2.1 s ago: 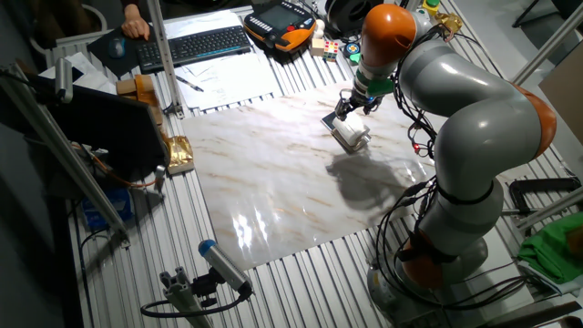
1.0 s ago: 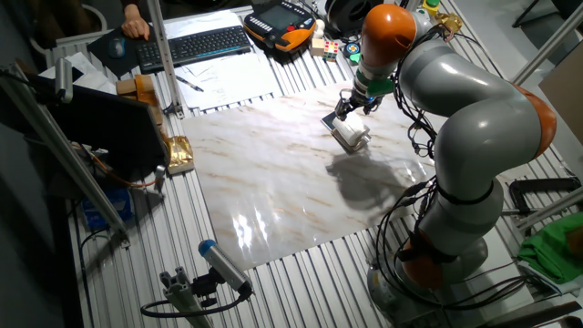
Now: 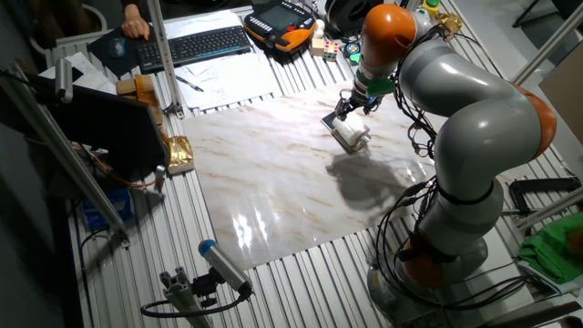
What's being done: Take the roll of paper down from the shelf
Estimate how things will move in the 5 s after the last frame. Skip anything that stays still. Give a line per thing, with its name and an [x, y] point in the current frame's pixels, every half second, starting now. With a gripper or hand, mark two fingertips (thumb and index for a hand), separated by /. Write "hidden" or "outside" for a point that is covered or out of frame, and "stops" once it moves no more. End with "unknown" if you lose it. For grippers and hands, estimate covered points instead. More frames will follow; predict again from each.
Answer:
robot gripper: [341, 119]/[367, 114] [345, 118]/[363, 114] [349, 118]/[357, 116] stops

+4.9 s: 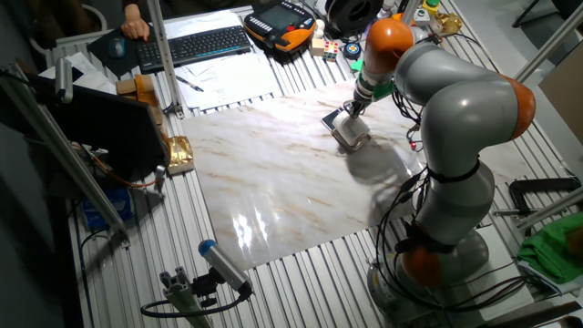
robot gripper: [352, 118]/[355, 118] [352, 118]/[355, 118] [351, 118]/[354, 118] [353, 118]/[357, 117] [352, 118]/[355, 118] [345, 121]/[349, 120] [341, 124]/[345, 123] stops

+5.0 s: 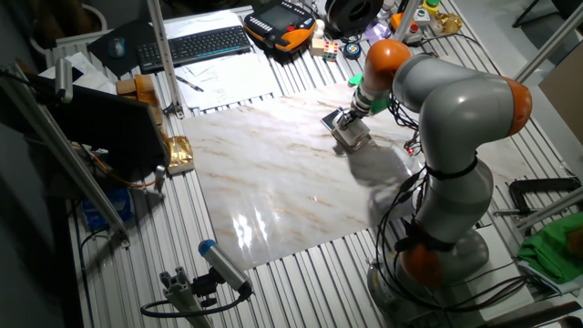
white paper roll: [351, 128] [350, 128] [350, 126] [347, 122] [344, 120] [340, 118] [339, 118] [339, 118] [338, 116] [335, 114] [330, 112]
robot gripper: [342, 128]/[345, 127] [342, 128]/[347, 128] [342, 124]/[349, 125] [338, 120]/[346, 121] [334, 118]/[343, 119] [331, 117]/[339, 118] [330, 116]/[338, 117] [330, 116]/[338, 117] [329, 114]/[337, 115] [326, 112]/[334, 113] [321, 110]/[329, 111]

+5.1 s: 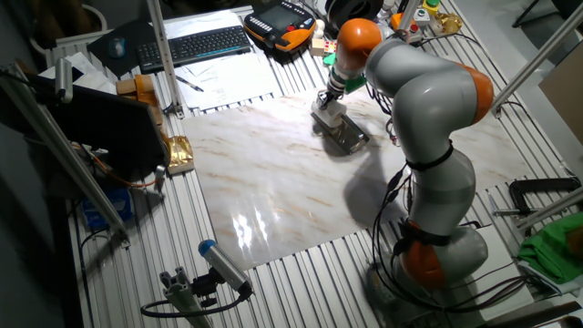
white paper roll: [329, 111] [323, 108] [320, 109] [317, 111] [316, 117] [316, 122] [314, 128] [312, 131] stops
robot gripper: [320, 109]/[328, 110] [314, 107]/[322, 108] [311, 108]/[319, 108] [308, 109]/[316, 110] [307, 114]/[315, 115] [305, 119]/[314, 120] [303, 124]/[311, 125] [301, 127]/[309, 128] [300, 129]/[308, 129] [299, 129]/[307, 130] [297, 128]/[303, 128]

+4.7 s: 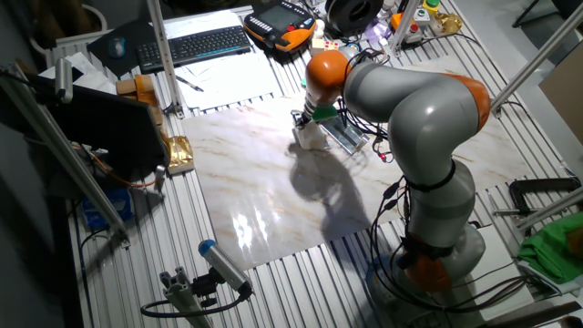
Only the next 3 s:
robot gripper: [299, 129]/[307, 130] [296, 127]/[301, 127] [298, 120]/[302, 119] [315, 113]/[319, 112] [326, 111]/[331, 110] [331, 112]/[336, 111] [331, 112]/[336, 111]
human hand: outside outside outside outside [190, 21]/[200, 23] [196, 30]/[205, 32] [206, 37]/[216, 39]

